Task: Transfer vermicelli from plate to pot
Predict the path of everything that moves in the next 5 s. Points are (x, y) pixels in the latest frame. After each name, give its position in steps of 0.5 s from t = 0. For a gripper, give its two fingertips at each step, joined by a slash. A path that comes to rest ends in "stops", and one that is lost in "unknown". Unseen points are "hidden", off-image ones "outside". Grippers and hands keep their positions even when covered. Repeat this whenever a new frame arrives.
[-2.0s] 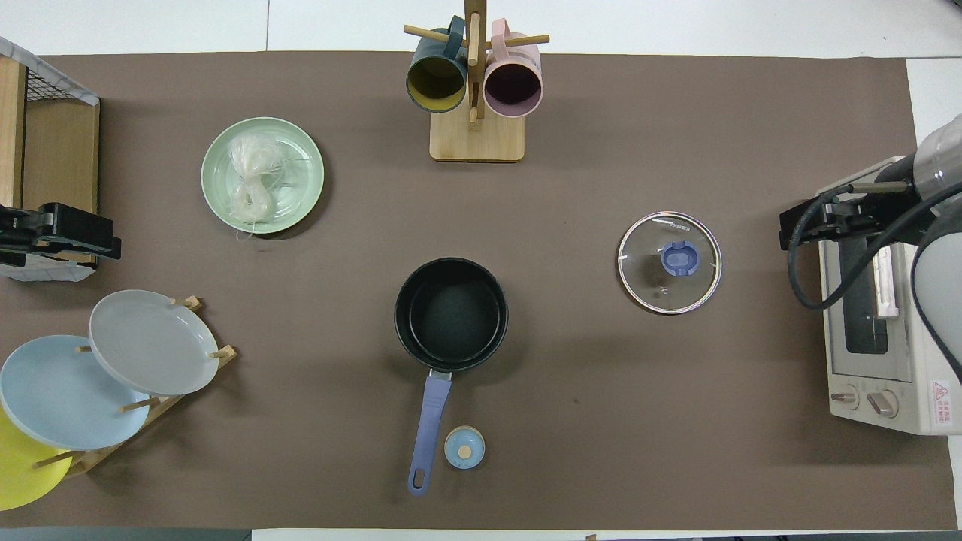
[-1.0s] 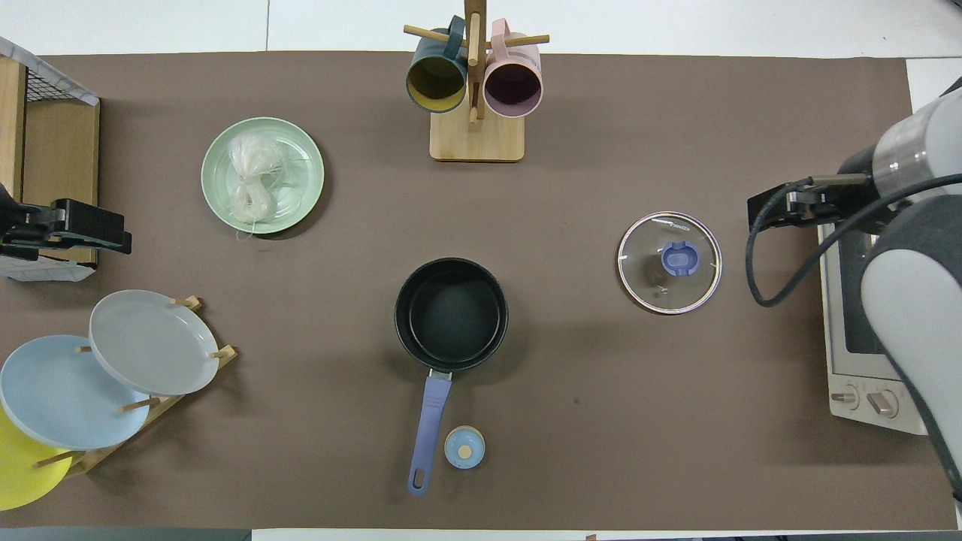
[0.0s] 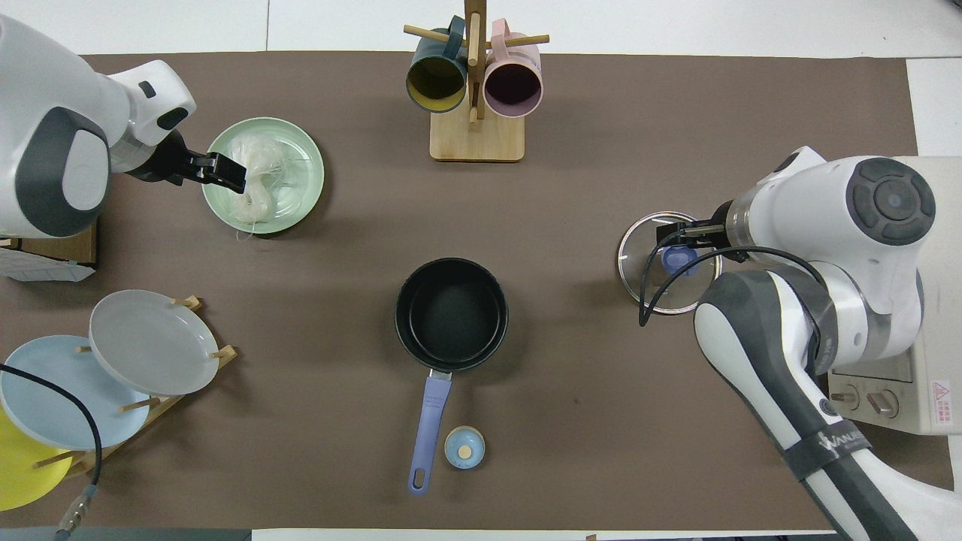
white vermicelli bundle: (254, 177) (254, 177) (254, 177) (255, 177) (257, 174) (328, 220) (441, 309) (445, 323) (445, 322) (445, 318) hidden
glass lid with blue knob: (669, 263) (669, 263) (669, 263) (669, 263) (668, 263) (667, 263) (667, 262) (666, 259) (657, 249) (556, 263) (480, 293)
robot's left gripper: (237, 184)/(180, 177) (274, 180)/(224, 167) (277, 180)/(228, 164) (274, 185)/(238, 172) (258, 172)/(244, 169) (344, 216)/(326, 218) (457, 320)/(440, 321) (452, 317)/(437, 318) (436, 284)/(382, 289) (264, 231)/(189, 242) (151, 238)/(72, 239)
robot's right gripper: (728, 233)/(668, 236) (714, 246)/(658, 250) (705, 250)/(652, 256) (704, 252)/(651, 258) (703, 250)/(651, 261) (697, 254)/(655, 264) (695, 254)/(659, 263) (694, 252)/(659, 262) (689, 238)/(650, 250) (596, 250)/(553, 257) (497, 298)/(453, 302)

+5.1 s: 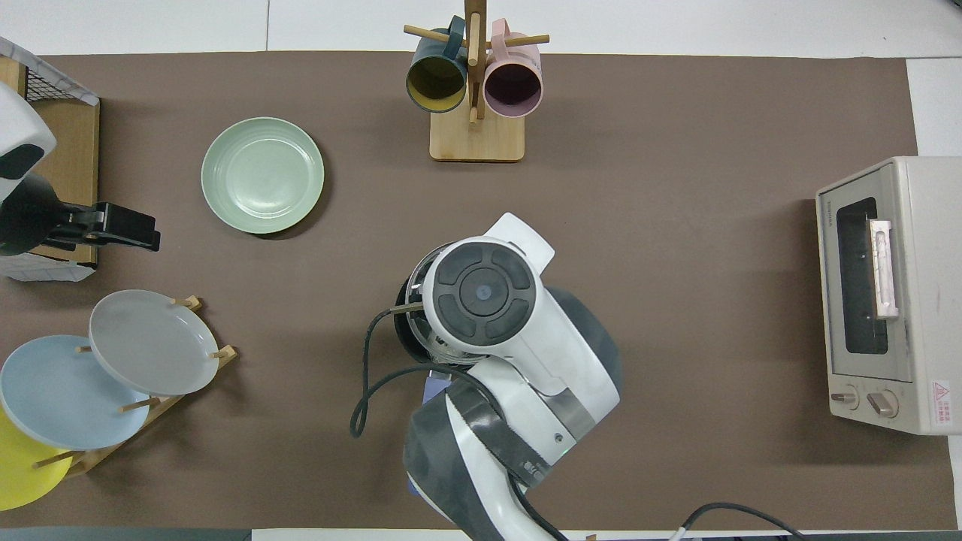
robot's left gripper: (143, 239)/(63, 239) (133, 242)/(52, 237) (123, 242)/(42, 237) (124, 242)/(42, 237) (133, 243)/(51, 236) (149, 243)/(67, 233) (151, 245)/(69, 235) (149, 243)/(66, 234) (172, 245)/(88, 242) (136, 256)/(47, 258) (138, 252)/(52, 259)
robot's right gripper: (485, 304)/(442, 309) (474, 312)/(433, 317) (475, 314)/(434, 318) (475, 314)/(434, 318) (474, 314)/(434, 318) (475, 314)/(434, 317) (484, 313)/(425, 317) (548, 256)/(482, 255) (717, 217)/(634, 219) (834, 237)/(748, 238) (867, 241)/(782, 245)

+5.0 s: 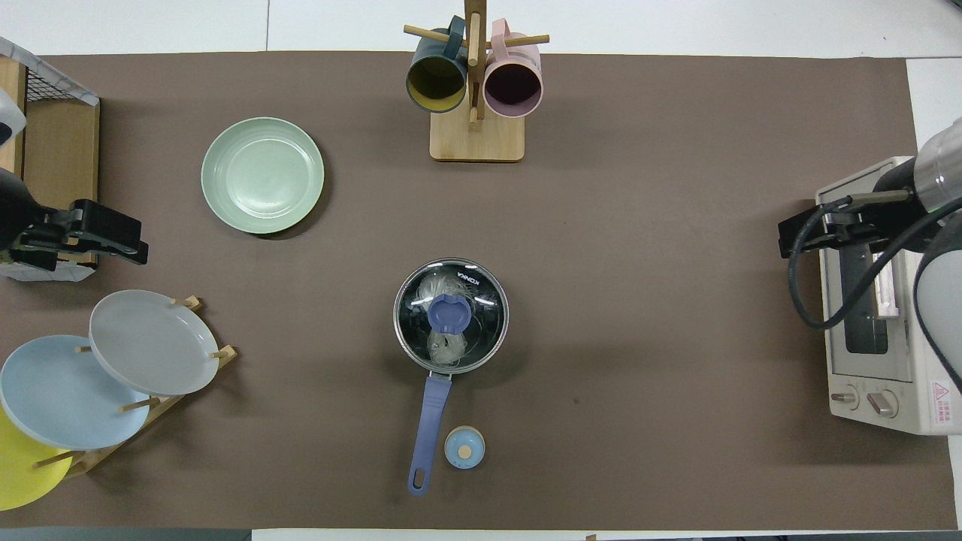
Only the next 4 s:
robot's left gripper: (138, 252)/(52, 259) (132, 254)/(45, 263) (126, 258)/(39, 268) (108, 256)/(21, 268) stops
robot's right gripper: (870, 241)/(786, 246) (887, 239)/(803, 248) (908, 239)/(824, 246) (918, 239)/(833, 245) stops

